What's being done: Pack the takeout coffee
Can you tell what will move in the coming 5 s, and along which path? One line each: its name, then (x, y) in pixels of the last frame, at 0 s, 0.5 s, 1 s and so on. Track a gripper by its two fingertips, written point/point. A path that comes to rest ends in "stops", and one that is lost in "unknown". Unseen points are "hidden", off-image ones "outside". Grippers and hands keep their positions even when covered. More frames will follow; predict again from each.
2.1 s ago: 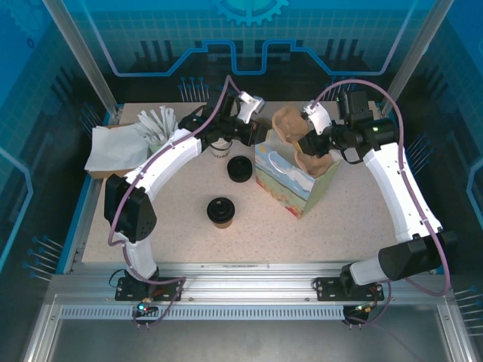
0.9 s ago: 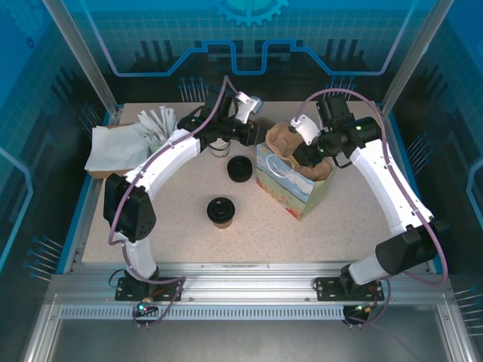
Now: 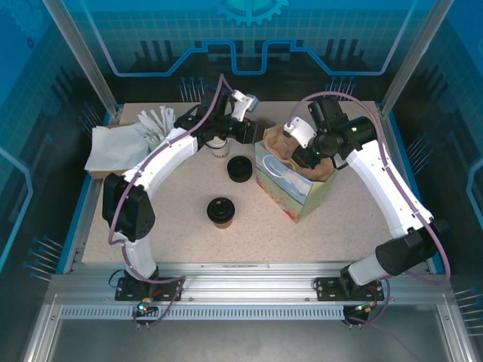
brown pulp cup carrier: (300, 154) (300, 157) (300, 158) (300, 159) (300, 160) (301, 160) (301, 160) (302, 160) (303, 162) stops
robot's left gripper: (258, 130)/(265, 133) (252, 122)/(262, 126) (246, 132)/(256, 137) (263, 146)/(271, 154) (265, 145)/(273, 152) (259, 142)/(268, 148) (259, 142)/(265, 146) stops
robot's right gripper: (297, 158)/(301, 154) (297, 161)/(301, 156) (297, 161)/(300, 157) (296, 161)/(300, 157) (297, 163)/(301, 159) (298, 165)/(302, 161) (299, 166)/(302, 161) (299, 166)/(303, 161) (300, 167)/(304, 163) (299, 169)/(303, 165) (299, 172)/(303, 168)

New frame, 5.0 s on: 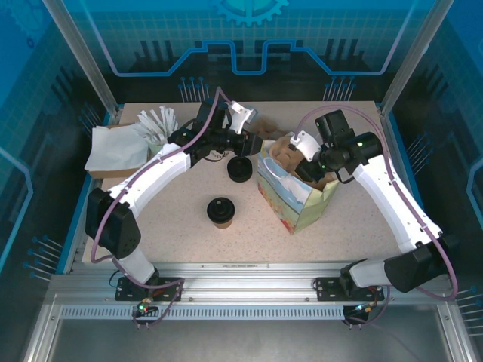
brown pulp cup carrier: (302, 164) (302, 164) (301, 167) (301, 166) (301, 165) (300, 165) (299, 167) (298, 168) (297, 170) (296, 176) (295, 180)
robot's left gripper: (257, 141)/(263, 143) (256, 140)/(263, 144) (258, 138)/(267, 143) (261, 143)/(267, 147) (264, 142)/(266, 143) (261, 142)/(261, 142) (261, 144)/(262, 144) (262, 147)/(263, 147) (254, 146)/(265, 150) (236, 135)/(250, 140) (229, 139)/(244, 144)
robot's right gripper: (299, 172)/(303, 168) (299, 172)/(303, 168) (299, 173)/(303, 169) (299, 173)/(303, 169) (299, 173)/(303, 169) (300, 172)/(303, 168) (299, 174)/(303, 170) (295, 173)/(299, 169) (294, 174)/(298, 170) (291, 180)/(295, 176) (291, 191)/(295, 186)

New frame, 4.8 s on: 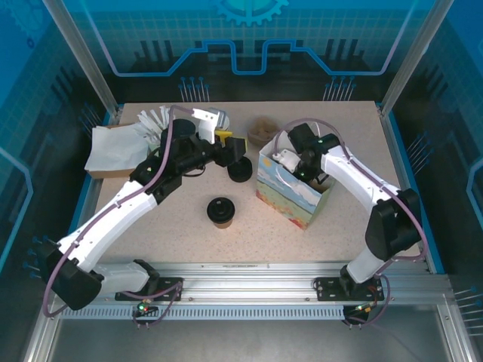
robot's left gripper: (232, 135)/(246, 140) (227, 142)/(242, 147) (226, 146)/(241, 151) (225, 146)/(240, 151) (223, 147)/(239, 152) (214, 151)/(230, 154) (182, 184)/(198, 182) (156, 196)/(174, 187) (156, 199)/(174, 190) stops
robot's right gripper: (291, 187)/(295, 183) (289, 194)/(294, 188) (287, 196)/(296, 185) (287, 186)/(299, 172) (287, 170)/(301, 155) (286, 142)/(303, 126) (222, 174)/(235, 152) (216, 210)/(228, 186) (216, 216)/(228, 193) (216, 218)/(227, 196) (217, 218)/(226, 198)

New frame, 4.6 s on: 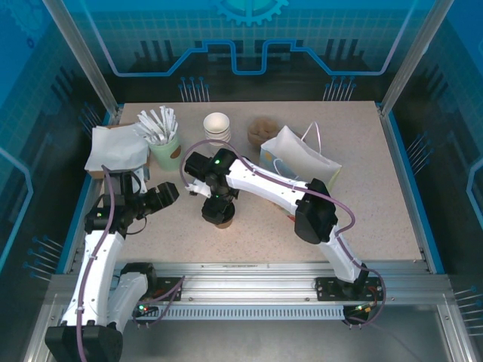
brown coffee cup with black lid: (221, 213) (221, 212) (221, 212) (221, 212) (223, 200) (252, 133) (297, 137) (303, 150) (308, 161) (307, 167) (307, 168)
robot's left gripper: (158, 200)/(175, 191) (159, 200)/(176, 191) (159, 201)/(177, 192) (160, 200)/(177, 192) (160, 193)/(176, 184) (186, 158)/(203, 155) (242, 140)/(258, 146) (266, 135)/(277, 142) (273, 134)/(280, 138) stops
robot's right gripper: (216, 219)/(227, 197) (217, 218)/(226, 198) (217, 218)/(226, 200) (218, 217)/(225, 201) (223, 204)/(231, 187) (258, 142)/(271, 125) (299, 144)/(316, 130) (305, 158)/(321, 145) (307, 165)/(323, 152) (305, 175)/(319, 162) (304, 173)/(317, 161)

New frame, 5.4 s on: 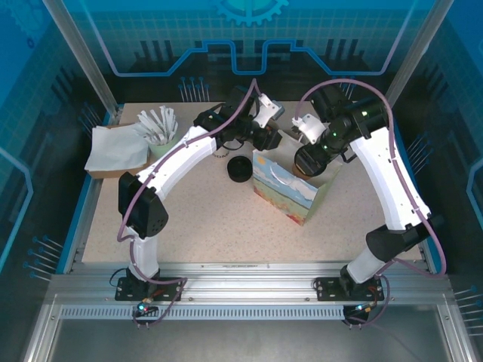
brown coffee cup with black lid: (307, 163) (307, 167) (306, 171) (306, 176) stops
robot's right gripper: (305, 166)/(319, 154) (305, 172)/(318, 160) (304, 178)/(316, 166) (303, 184)/(315, 172) (304, 189)/(315, 178) stops

